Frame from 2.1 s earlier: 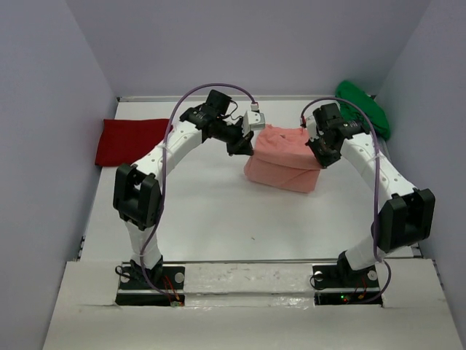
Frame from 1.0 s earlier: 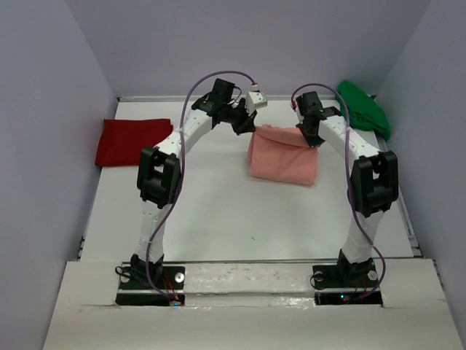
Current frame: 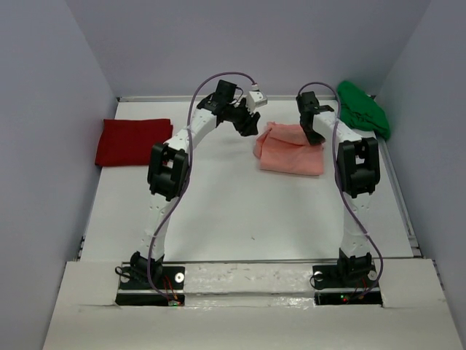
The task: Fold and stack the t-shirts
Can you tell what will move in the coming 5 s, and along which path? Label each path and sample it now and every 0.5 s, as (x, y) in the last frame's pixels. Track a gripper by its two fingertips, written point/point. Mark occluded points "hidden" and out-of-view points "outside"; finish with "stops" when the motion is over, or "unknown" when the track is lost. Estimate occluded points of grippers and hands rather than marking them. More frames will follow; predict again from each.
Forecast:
robot's left gripper: (254, 125)/(259, 134) (238, 131)/(238, 131) (203, 144)/(203, 144) (198, 142)/(198, 142) (195, 143)/(195, 143) (195, 145)/(195, 145) (195, 146)/(195, 146) (195, 146)/(195, 146) (199, 146)/(199, 146) (201, 147)/(203, 149) (187, 144)/(191, 147)
robot's right gripper: (321, 142)/(333, 136) (328, 118)/(331, 117) (291, 143)/(291, 143) (277, 141)/(277, 141) (278, 135)/(278, 135) (285, 124)/(285, 124) (298, 115)/(298, 115) (298, 121)/(298, 121) (307, 100)/(308, 100) (287, 138)/(292, 133) (264, 147)/(268, 142)

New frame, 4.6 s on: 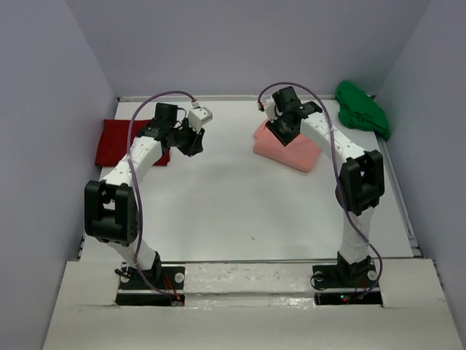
pink t-shirt: (290, 140) (290, 140) (290, 140) (290, 141) (272, 163) (270, 168) (269, 170) (269, 170) (269, 169) (269, 168) (265, 164)
robot's left gripper: (200, 147)/(203, 149) (188, 145)/(191, 147) (189, 147)/(192, 149) (191, 149)/(194, 152) (191, 155)/(194, 157) (199, 165)/(202, 166) (204, 170)/(208, 171) stops
robot's right gripper: (283, 142)/(289, 137) (263, 147)/(266, 142) (259, 153)/(264, 147) (259, 155)/(259, 155) (252, 188)/(252, 188) (253, 188)/(253, 187) (246, 190)/(252, 177) (260, 207)/(266, 193) (247, 208)/(251, 193) (250, 197)/(250, 197) (242, 185)/(242, 185)

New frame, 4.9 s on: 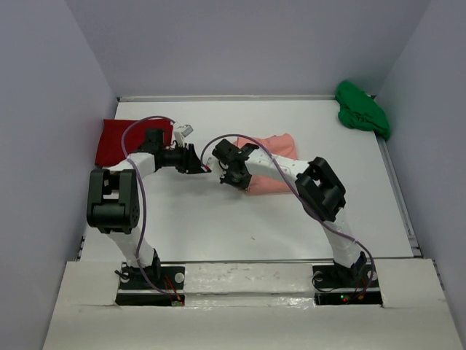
pink t-shirt: (265, 164) (267, 162) (269, 162) (269, 162) (268, 161) (267, 162) (264, 165) (263, 167) (261, 168) (253, 167) (222, 160)
robot's left gripper: (204, 168)/(209, 170) (211, 172)/(215, 171) (224, 163)/(227, 161) (234, 168)/(237, 165) (233, 170)/(238, 165) (236, 168)/(241, 162) (243, 165)/(246, 157) (246, 162)/(246, 162) (246, 164)/(246, 164) (242, 160)/(242, 160) (203, 148)/(203, 148)
robot's right gripper: (243, 188)/(243, 188) (241, 181)/(241, 181) (248, 181)/(248, 181) (251, 180)/(251, 180) (249, 174)/(249, 174) (248, 172)/(248, 172) (242, 179)/(242, 179) (241, 181)/(241, 181) (235, 202)/(241, 179) (299, 146)/(314, 127) (316, 159)/(332, 140)

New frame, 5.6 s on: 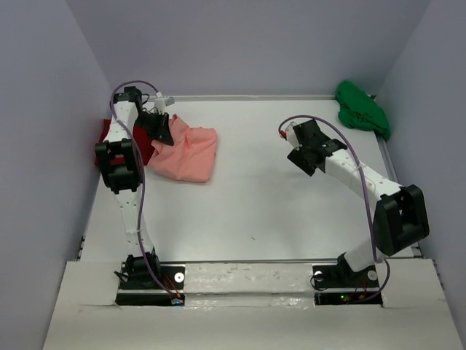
pink t-shirt: (184, 152) (175, 143) (167, 139) (160, 137) (148, 130) (145, 129) (143, 129) (141, 130) (140, 134) (137, 134) (134, 135)
robot's left gripper: (174, 144)/(174, 144) (164, 136)/(164, 136) (163, 130)/(163, 130) (150, 129)/(150, 129) (136, 119)/(136, 119) (135, 119)/(135, 119) (129, 118)/(129, 118) (126, 119)/(126, 119) (125, 125)/(125, 125) (119, 129)/(119, 129) (119, 131)/(119, 132)
robot's right gripper: (314, 165)/(329, 148) (309, 172)/(324, 155) (308, 174)/(323, 157) (307, 176)/(321, 159) (305, 177)/(319, 160) (304, 179)/(317, 161) (304, 180)/(317, 162) (304, 180)/(317, 163) (304, 182)/(317, 164) (305, 186)/(318, 168) (307, 189)/(319, 171)

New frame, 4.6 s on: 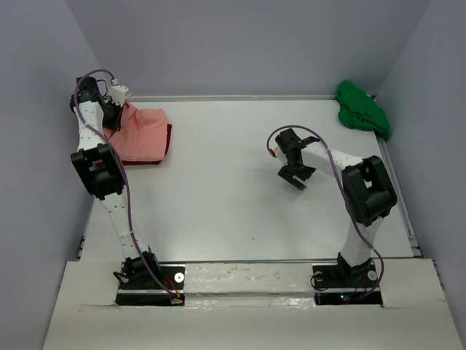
robot's left gripper: (119, 129)/(119, 129) (119, 132)/(119, 132) (117, 131)/(117, 131) (116, 132)/(116, 132) (107, 132)/(120, 138) (93, 102)/(93, 102) (116, 131)/(116, 131) (114, 120)/(114, 120) (117, 123)/(117, 123) (117, 123)/(117, 123) (135, 109)/(135, 109)

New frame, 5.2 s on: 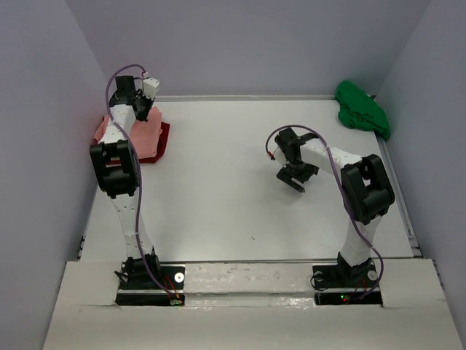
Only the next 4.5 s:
pink t-shirt: (129, 135) (131, 135) (135, 137) stops
robot's left gripper: (146, 116)/(146, 116) (158, 129)/(158, 129) (162, 133)/(162, 133) (136, 122)/(136, 122) (140, 154)/(140, 154) (145, 160)/(145, 160) (131, 134)/(131, 134) (112, 152)/(112, 152) (110, 161)/(110, 161) (110, 164)/(110, 164)

